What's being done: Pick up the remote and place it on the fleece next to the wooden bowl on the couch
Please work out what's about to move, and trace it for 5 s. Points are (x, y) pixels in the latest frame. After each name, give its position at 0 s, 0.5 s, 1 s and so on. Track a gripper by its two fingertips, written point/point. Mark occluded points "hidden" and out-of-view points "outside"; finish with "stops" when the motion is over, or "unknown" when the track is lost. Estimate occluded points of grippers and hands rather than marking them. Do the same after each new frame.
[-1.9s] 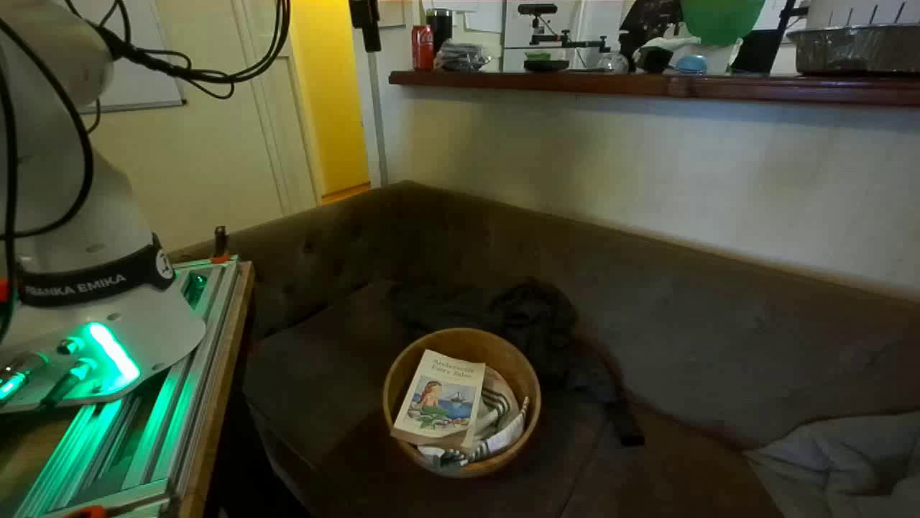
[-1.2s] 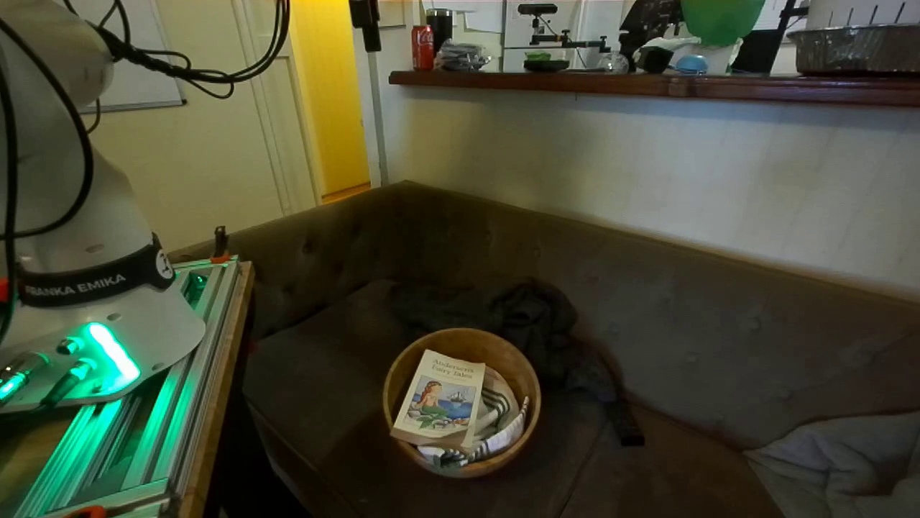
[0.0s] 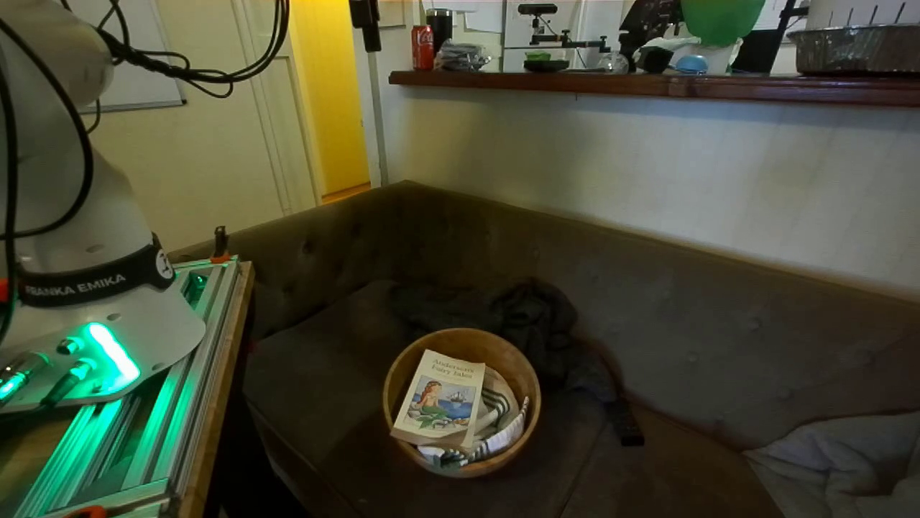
gripper: (367, 25)/(377, 50) (402, 12)/(398, 32) outside outside outside outside outside outside outside outside (564, 13)/(530, 20)

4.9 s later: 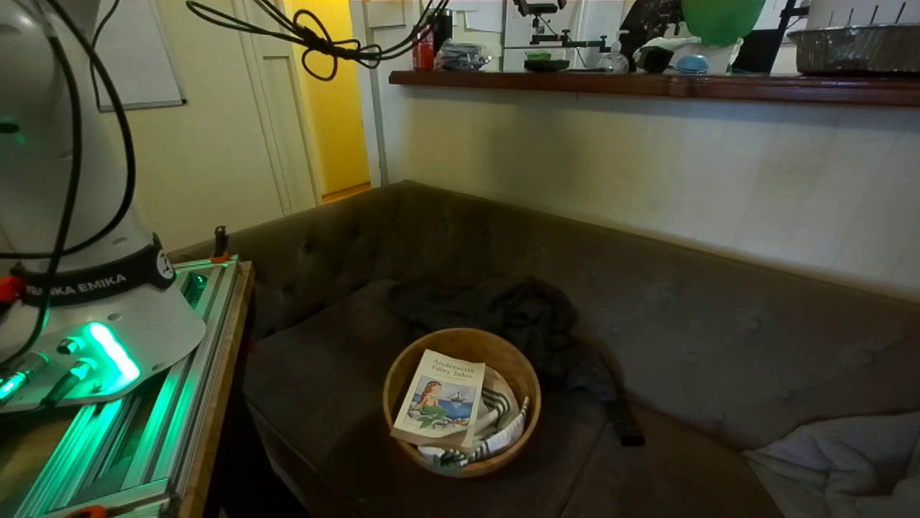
black remote control: (546, 66) (546, 66) (546, 66) (546, 66) (546, 66) (546, 66) (546, 66) (546, 66) (546, 65) (542, 44) (543, 22)
gripper: (563, 6)/(529, 13) (564, 19)/(530, 25) (564, 19)/(531, 25) (564, 30)/(532, 35) (562, 44)/(531, 48) (553, 52)/(522, 54) (556, 61)/(525, 63) (555, 63)/(527, 66) (550, 64)/(531, 66) (547, 40)/(527, 43) (545, 20)/(526, 24)

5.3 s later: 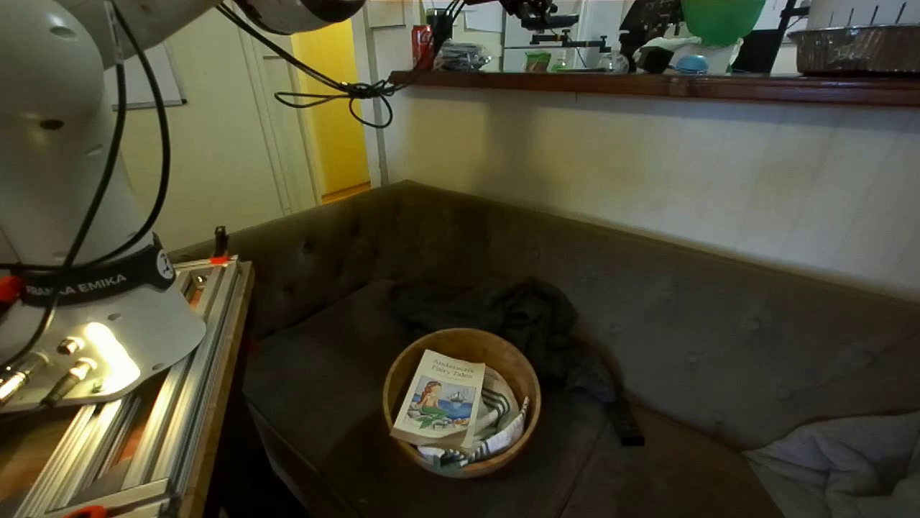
black remote control: (551, 22) (547, 15) (549, 18) (580, 7) (577, 1) (575, 8) (572, 30) (568, 50) (569, 51) (592, 37) (611, 40)
gripper: (548, 20)/(531, 23) (538, 15)/(525, 16) (539, 20)/(526, 20) (572, 9)/(560, 8) (573, 4)/(561, 1) (564, 9)/(553, 1) (562, 31)/(551, 27) (558, 46)/(546, 48) (559, 48)/(547, 50) (581, 29)/(568, 34) (598, 33)/(593, 34)

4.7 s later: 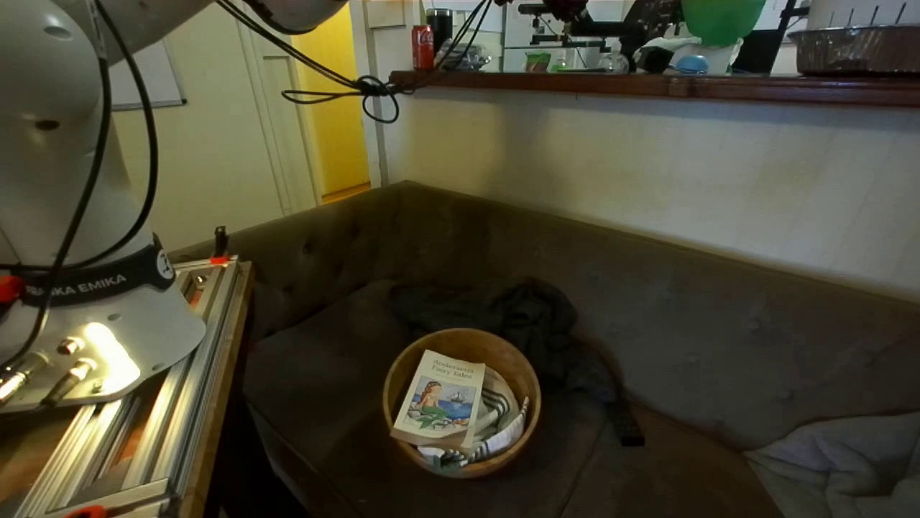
black remote control: (604, 30) (614, 45) (613, 62) (601, 92) (599, 128) (610, 153) (622, 164) (627, 172) (633, 184) (645, 210) (657, 236)
gripper: (590, 24)/(579, 28) (599, 38)/(598, 37) (590, 56)/(600, 51) (570, 84)/(588, 79) (578, 121)/(588, 114) (591, 146)/(594, 139) (606, 158)/(604, 149) (609, 167)/(608, 157) (613, 178)/(613, 167) (626, 198)/(628, 186) (637, 221)/(642, 208)

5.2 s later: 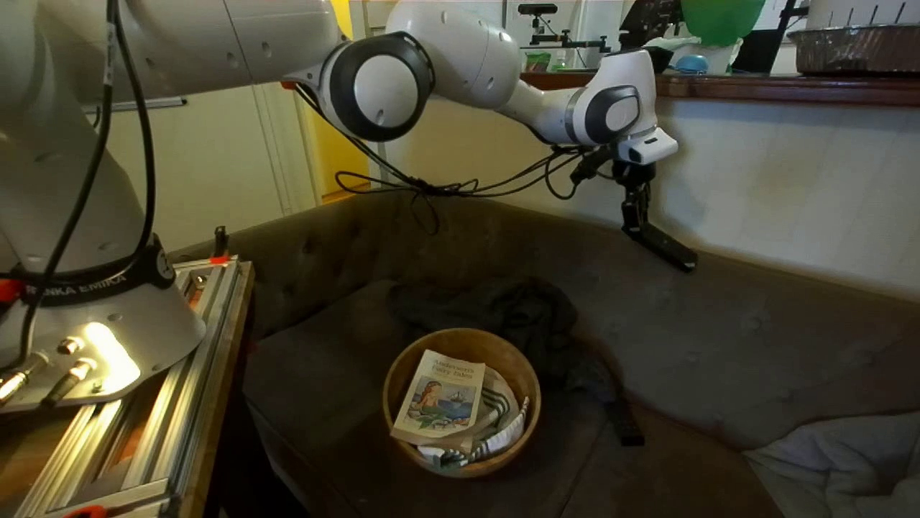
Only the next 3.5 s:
black remote control: (661, 246) (653, 280) (621, 313) (583, 322) (552, 306) (556, 316) (559, 325) (562, 332)
gripper: (639, 239)/(644, 225) (634, 269)/(641, 256) (603, 306)/(610, 295) (565, 310)/(571, 298) (532, 283)/(537, 269) (534, 294)/(546, 278) (574, 320)/(586, 295) (604, 320)/(613, 294)

